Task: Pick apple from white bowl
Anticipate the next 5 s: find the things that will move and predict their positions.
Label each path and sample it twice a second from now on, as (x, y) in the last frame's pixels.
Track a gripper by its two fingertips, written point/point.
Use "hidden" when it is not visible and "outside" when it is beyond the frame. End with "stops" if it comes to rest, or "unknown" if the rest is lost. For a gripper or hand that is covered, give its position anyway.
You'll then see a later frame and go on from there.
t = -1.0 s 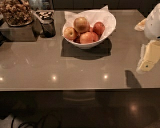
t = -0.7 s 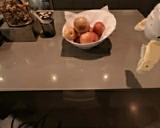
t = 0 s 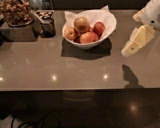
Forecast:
robot gripper with yellow fingers: (124, 54)/(134, 18) (116, 43)/(128, 13) (108, 40)/(124, 13) (98, 38)/(117, 14) (92, 36)/(112, 14) (88, 35)/(109, 15) (84, 34)/(105, 16) (84, 34)/(103, 16) (84, 33)/(101, 16) (81, 33)/(99, 15) (78, 31)/(96, 14)

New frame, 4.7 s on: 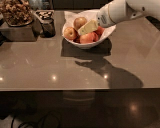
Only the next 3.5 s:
red-green apple: (81, 25) (81, 25) (81, 25) (81, 25) (81, 25) (81, 24) (84, 20) (86, 17)
yellow-red apple: (70, 33) (70, 33) (70, 33) (70, 33) (70, 32) (69, 31) (70, 30) (70, 29)
robot gripper with yellow fingers: (80, 33)/(98, 15) (77, 30)/(95, 13) (72, 29)/(89, 15) (72, 30)/(88, 17) (73, 30)/(87, 18) (74, 29)/(87, 18) (76, 25)/(89, 15) (78, 21)/(91, 12)

